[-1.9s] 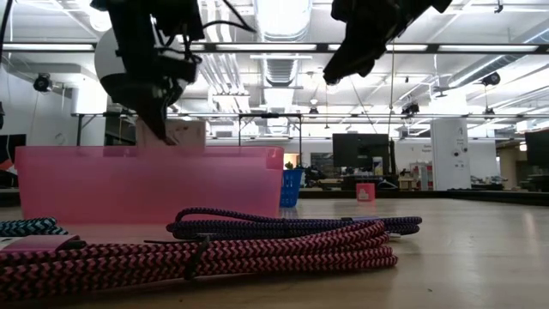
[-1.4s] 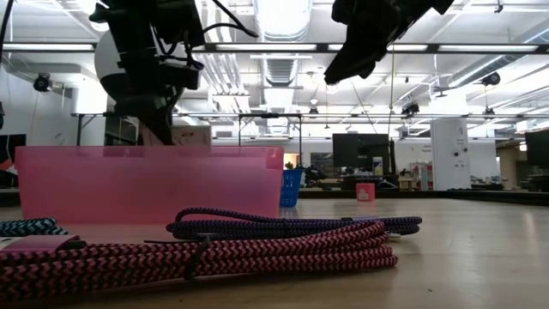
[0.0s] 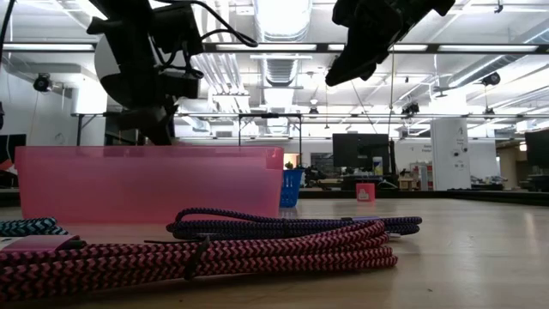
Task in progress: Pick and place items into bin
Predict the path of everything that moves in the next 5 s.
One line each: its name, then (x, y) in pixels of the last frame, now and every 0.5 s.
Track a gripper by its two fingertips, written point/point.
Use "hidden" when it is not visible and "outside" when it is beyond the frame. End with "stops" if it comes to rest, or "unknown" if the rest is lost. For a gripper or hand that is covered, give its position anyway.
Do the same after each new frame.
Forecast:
robot's left gripper: (174, 141)/(172, 145) (177, 138)/(174, 144) (185, 132)/(183, 135) (229, 84)/(232, 79) (225, 42)/(228, 33) (222, 40)/(224, 30) stops
robot's right gripper: (326, 82)/(325, 85) (326, 82)/(325, 85) (326, 82)/(326, 85) (327, 83)/(326, 86) (347, 100)/(347, 104) (377, 102)/(377, 109) (366, 115)/(371, 119) (364, 158)/(370, 158) (361, 179)/(368, 178) (357, 193)/(364, 192) (361, 196)/(367, 196)

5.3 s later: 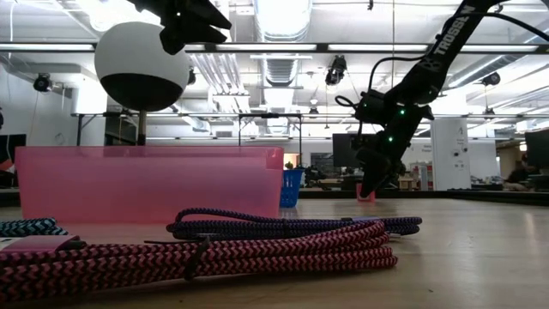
small pink cube: (365, 192) (359, 172) (340, 129) (317, 116) (292, 130) (289, 146) (286, 162) (286, 167) hidden hidden hidden
robot's right gripper: (362, 196)/(366, 196) (353, 179)/(359, 182) (335, 119)/(339, 126) (309, 113)/(313, 121) (285, 131)/(287, 137) (278, 153)/(279, 157) (280, 177)/(281, 179) (280, 176)/(280, 177) (280, 174)/(281, 176) (277, 131)/(280, 137) (299, 66)/(304, 82)

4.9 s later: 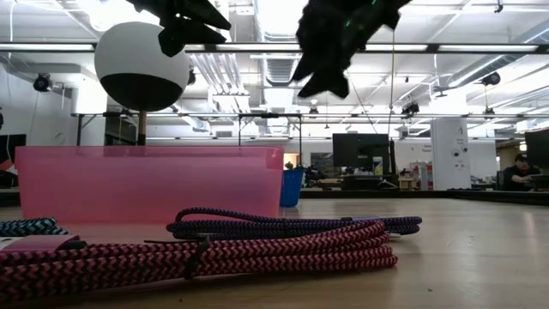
robot's right gripper: (292, 82)/(297, 96) (343, 43)/(352, 62) (449, 28)/(468, 50) outside outside outside outside outside outside outside outside

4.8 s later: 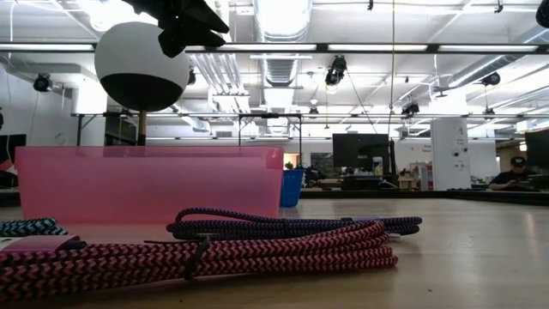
small grey box: hidden hidden hidden (460, 93) (356, 93) (312, 107) (291, 128) (285, 147) (287, 155) hidden hidden
robot's right gripper: outside outside outside (423, 107)/(437, 112) (327, 107)/(336, 111) (291, 115)/(295, 119) (273, 124)/(274, 129) (275, 153)/(276, 157) (276, 153)/(277, 157) (271, 147)/(274, 152) (262, 126)/(265, 132)

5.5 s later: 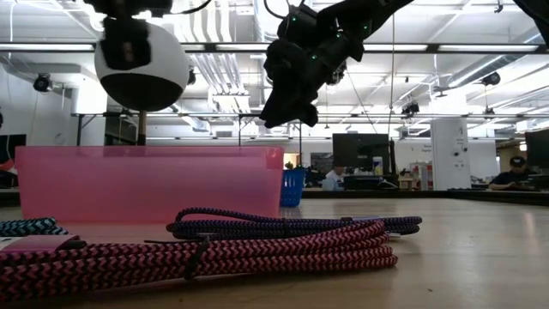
robot's left gripper: (144, 29)/(141, 3) (56, 13)/outside (30, 74)/outside outside outside outside outside outside outside outside outside
robot's right gripper: (261, 120)/(264, 126) (257, 107)/(260, 112) (272, 27)/(275, 30) (294, 15)/(295, 17) (298, 28)/(300, 29) (298, 28)/(300, 30) stops

